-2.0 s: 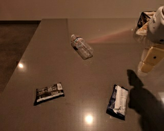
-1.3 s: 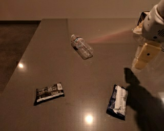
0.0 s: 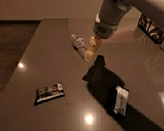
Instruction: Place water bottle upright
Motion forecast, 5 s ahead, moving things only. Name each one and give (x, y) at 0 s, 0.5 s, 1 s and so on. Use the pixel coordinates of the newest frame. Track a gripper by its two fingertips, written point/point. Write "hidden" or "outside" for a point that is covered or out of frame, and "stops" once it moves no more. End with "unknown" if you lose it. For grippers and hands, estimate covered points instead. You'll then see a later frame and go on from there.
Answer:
clear plastic water bottle: (82, 46) (82, 46) (82, 46) (82, 46) (82, 46) (82, 46) (82, 46) (81, 46) (80, 43) (77, 42) (76, 42)
robot gripper: (87, 60)/(91, 52) (78, 52)/(88, 43) (75, 50)/(91, 39) (74, 50)/(93, 38) (73, 52)/(94, 39) (68, 51)/(89, 38) (66, 50)/(85, 38) (69, 48)/(78, 40) (69, 46)/(76, 39) (67, 44)/(71, 37) (65, 43)/(68, 35)

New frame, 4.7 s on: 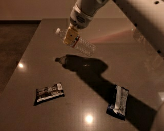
clear plastic water bottle: (77, 42) (76, 42) (76, 41) (77, 40) (78, 39) (82, 38) (85, 40) (86, 43) (88, 47) (89, 51) (89, 51)
robot gripper: (66, 44)/(69, 37) (65, 42)/(68, 35) (65, 41)/(67, 33) (67, 39)/(69, 31) (69, 38)/(71, 29) (74, 36)/(77, 27) (79, 38)/(81, 29) (81, 41)/(83, 32) (83, 45)/(86, 36) (85, 49)/(87, 40) (85, 50)/(88, 41)

